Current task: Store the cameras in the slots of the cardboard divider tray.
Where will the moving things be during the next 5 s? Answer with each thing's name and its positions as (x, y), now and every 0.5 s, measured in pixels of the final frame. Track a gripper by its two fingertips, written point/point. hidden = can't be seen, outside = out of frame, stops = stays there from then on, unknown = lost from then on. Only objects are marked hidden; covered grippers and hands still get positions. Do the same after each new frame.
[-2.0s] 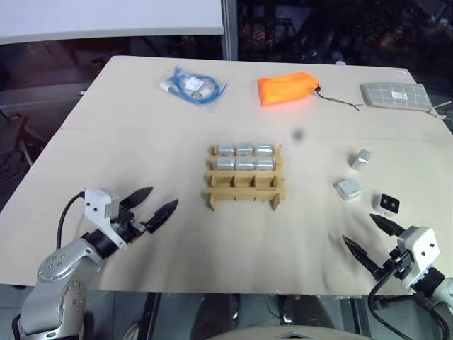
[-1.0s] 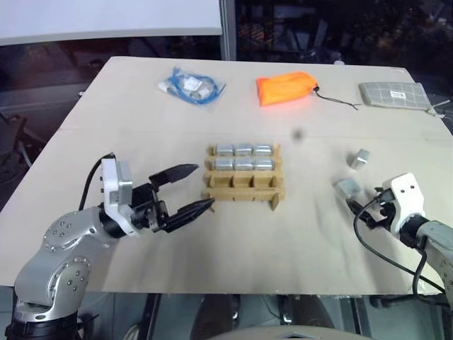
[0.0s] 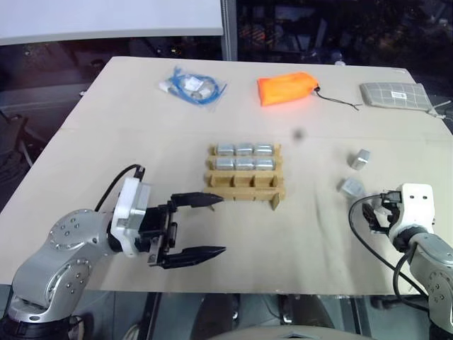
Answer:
silver cube camera with black lens face: (387, 205) (387, 205) (387, 205) (387, 205) (341, 162) (296, 160) (282, 163) (287, 158) (289, 156) (286, 155) (285, 157)
left gripper: (224, 199)/(226, 249) (224, 198)/(227, 247) (226, 197)/(229, 245) (226, 193)/(230, 240) (234, 158)/(247, 181) (253, 151)/(267, 160) (290, 136)/(302, 139) (289, 141)/(298, 145) (267, 151)/(279, 157) (268, 156)/(279, 161) (274, 158)/(284, 161)
right gripper: (364, 204)/(401, 198) (365, 201)/(402, 197) (366, 203)/(402, 199) (373, 205)/(399, 201) (329, 169)/(354, 155) (286, 170)/(303, 146) (272, 172)/(291, 148) (278, 168)/(294, 144) (279, 166)/(294, 141) (277, 166)/(291, 141) (276, 169)/(288, 142)

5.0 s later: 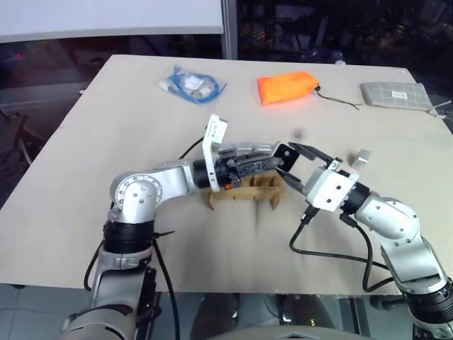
silver cube camera with black lens face: (285, 157) (270, 149) (221, 164) (223, 173) (224, 175) stops
silver cube camera: hidden hidden (352, 188) (353, 188) (353, 188) (353, 188) (353, 188) (353, 188) (352, 188) (349, 169) (304, 164)
left gripper: (274, 158)/(284, 161) (260, 149)/(270, 154) (217, 158)/(221, 169) (222, 162)/(224, 177) (231, 157)/(230, 179) (240, 151)/(237, 180) (248, 169)/(253, 199) (249, 175)/(256, 204) (248, 175)/(255, 205) (253, 168)/(259, 197) (263, 147)/(272, 160)
right gripper: (276, 169)/(288, 142) (274, 178)/(297, 141) (294, 196)/(318, 160) (300, 207)/(324, 173) (314, 202)/(341, 177) (327, 197)/(358, 181) (337, 189)/(371, 180) (339, 186)/(370, 183) (341, 188)/(363, 186) (337, 175)/(361, 171) (294, 176)/(314, 157)

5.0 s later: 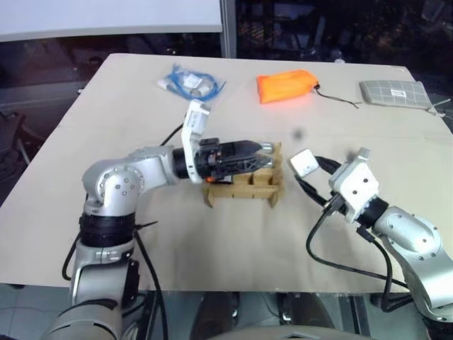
silver cube camera: (304, 164) (288, 161) (281, 164) (253, 158) (243, 169) (244, 173) (246, 180) (247, 180) stops
left gripper: (263, 147)/(272, 160) (277, 153)/(286, 157) (276, 150)/(284, 154) (250, 146)/(256, 153) (244, 156)/(247, 168) (246, 157)/(246, 175) (248, 154)/(246, 185) (249, 166)/(248, 185) (251, 174)/(250, 186) (248, 174)/(251, 178) (248, 170)/(249, 178)
right gripper: (294, 176)/(314, 157) (280, 175)/(295, 150) (271, 188)/(292, 145) (287, 192)/(315, 159) (294, 200)/(324, 170) (295, 197)/(326, 168) (298, 193)/(328, 167) (297, 193)/(326, 166) (293, 200)/(321, 170) stops

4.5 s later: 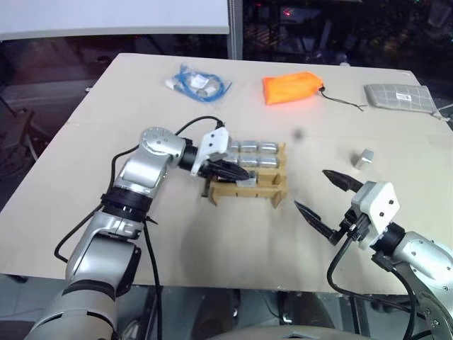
silver cube camera: (365, 160) (365, 160) (365, 160) (365, 160) (363, 160) (362, 159) (361, 158) (361, 158) (330, 132) (270, 165) (265, 177)
left gripper: (248, 174)/(251, 178) (248, 170)/(249, 178) (247, 166)/(247, 178) (244, 167)/(245, 179) (243, 157)/(246, 177) (240, 147)/(248, 179) (235, 162)/(249, 193) (231, 173)/(250, 204) (229, 169)/(250, 200) (194, 195)/(211, 228) (199, 193)/(219, 225)
right gripper: (294, 200)/(322, 170) (295, 201)/(324, 171) (297, 202)/(326, 172) (297, 202)/(326, 172) (301, 196)/(331, 169) (315, 181)/(344, 162) (336, 170)/(359, 160) (352, 161)/(370, 157) (325, 137)/(338, 130) (268, 172)/(275, 157) (264, 185)/(269, 169)

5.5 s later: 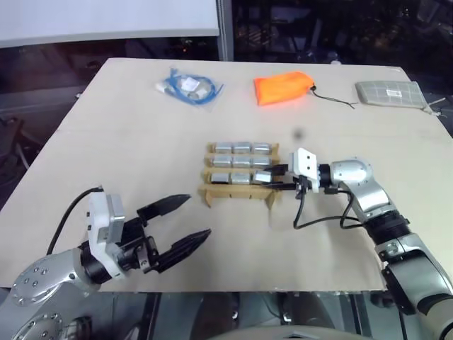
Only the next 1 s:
left gripper: (191, 196)/(212, 229) (176, 201)/(194, 237) (141, 203)/(167, 220)
right gripper: (260, 185)/(264, 169) (266, 194)/(268, 160) (325, 212)/(343, 184)

